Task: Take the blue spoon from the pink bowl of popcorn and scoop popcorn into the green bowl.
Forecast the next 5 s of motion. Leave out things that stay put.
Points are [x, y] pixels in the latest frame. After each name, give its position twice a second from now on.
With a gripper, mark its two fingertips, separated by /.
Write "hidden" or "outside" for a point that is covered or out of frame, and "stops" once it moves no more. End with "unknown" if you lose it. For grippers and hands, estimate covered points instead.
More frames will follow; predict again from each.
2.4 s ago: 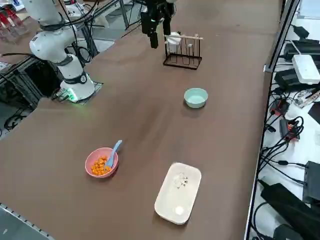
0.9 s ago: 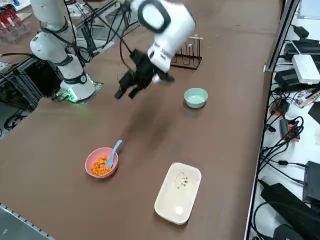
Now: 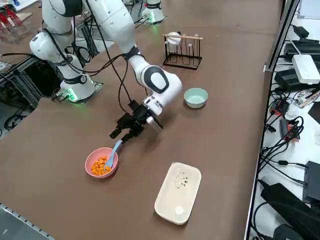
blue spoon: [112, 156] [112, 156] [112, 156] [112, 156] [111, 157] [110, 157] [112, 148] [121, 135] [147, 115] [168, 97] [189, 79]
orange popcorn piece: [107, 168] [107, 168] [107, 168] [107, 168] [106, 167] [105, 165] [107, 157] [116, 144] [143, 124] [166, 106] [188, 88]
gripper: [112, 137]/[122, 143] [112, 139]/[120, 145] [112, 142]/[119, 147] [112, 146]/[116, 148] [113, 147]/[115, 148] [113, 145]/[114, 146] [113, 137]/[114, 138] [124, 122]/[125, 124] [152, 100]/[152, 102] [177, 79]/[178, 80] [191, 64]/[192, 66]

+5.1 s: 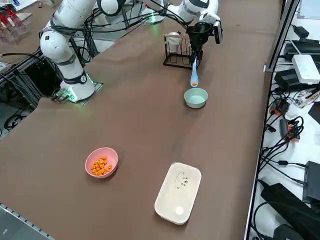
blue spoon: [194, 74] [194, 79] [192, 77] [189, 72] [158, 100] [127, 127] [107, 148] [106, 153] [112, 151] [114, 153] [114, 153]
gripper: [192, 63]/[192, 65] [191, 68]/[192, 69] [195, 64]/[196, 64] [187, 62]/[188, 62] [163, 78]/[164, 79] [124, 114]/[126, 115] [107, 138]/[109, 139] [100, 142]/[108, 144] [103, 131]/[119, 136] [114, 117]/[133, 120] [136, 93]/[154, 89]

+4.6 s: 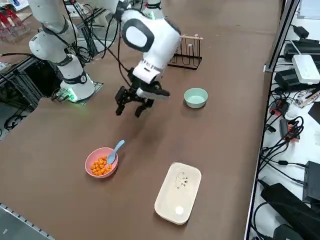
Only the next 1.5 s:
gripper: [119, 113]/[138, 115] [141, 85]/[158, 78] [162, 50]/[175, 39] [156, 33]/[170, 22]

